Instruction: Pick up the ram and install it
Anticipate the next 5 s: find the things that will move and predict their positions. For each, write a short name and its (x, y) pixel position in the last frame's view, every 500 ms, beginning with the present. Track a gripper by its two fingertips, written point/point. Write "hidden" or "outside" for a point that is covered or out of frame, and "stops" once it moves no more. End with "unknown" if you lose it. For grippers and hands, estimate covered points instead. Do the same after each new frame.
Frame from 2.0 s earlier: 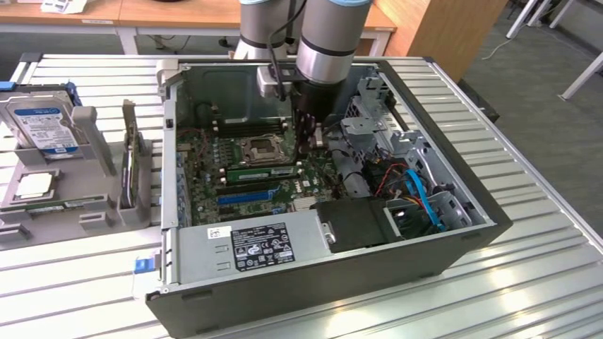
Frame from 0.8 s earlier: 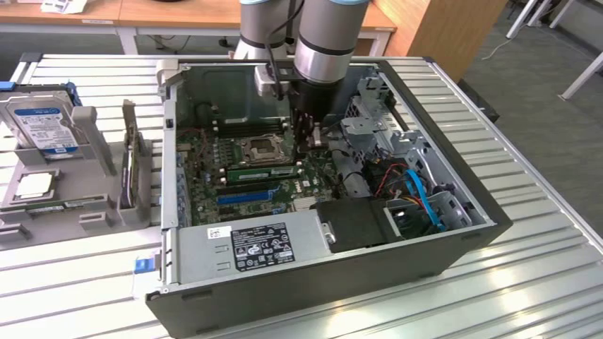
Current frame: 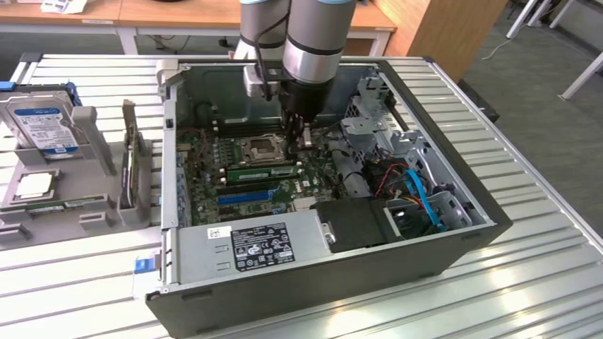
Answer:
black robot gripper: (291, 159)/(290, 156) (285, 160)/(285, 157) (280, 161)/(279, 158) (275, 161)/(274, 159) (269, 162)/(269, 159) (265, 162)/(265, 159) (260, 163)/(260, 160) (256, 163)/(256, 160) stops

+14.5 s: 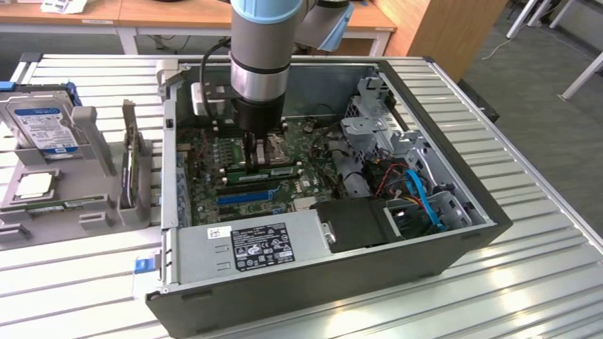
black robot gripper: (252, 173)/(252, 170) (252, 173)/(252, 170) (252, 173)/(252, 170) (252, 173)/(252, 170) (252, 172)/(252, 169) (252, 170)/(252, 168) (252, 167)/(252, 164) (252, 163)/(252, 161) (253, 159)/(253, 156) (253, 153)/(253, 150) (253, 147)/(253, 145)

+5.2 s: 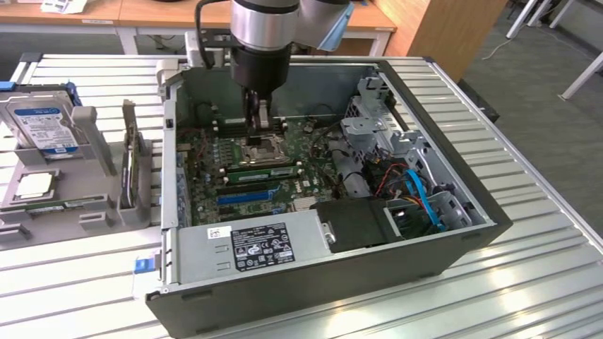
black robot gripper: (253, 145)/(253, 142) (254, 141)/(254, 138) (255, 137)/(255, 134) (255, 133)/(255, 130) (255, 128)/(255, 126) (255, 124)/(255, 121) (257, 123)/(257, 120) (259, 122)/(259, 119) (261, 121)/(261, 119) stops

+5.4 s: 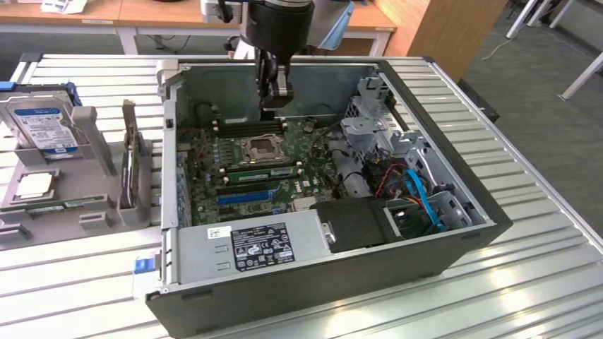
black robot gripper: (268, 121)/(268, 118) (268, 121)/(268, 118) (269, 120)/(269, 118) (274, 120)/(274, 117) (279, 120)/(279, 117) stops

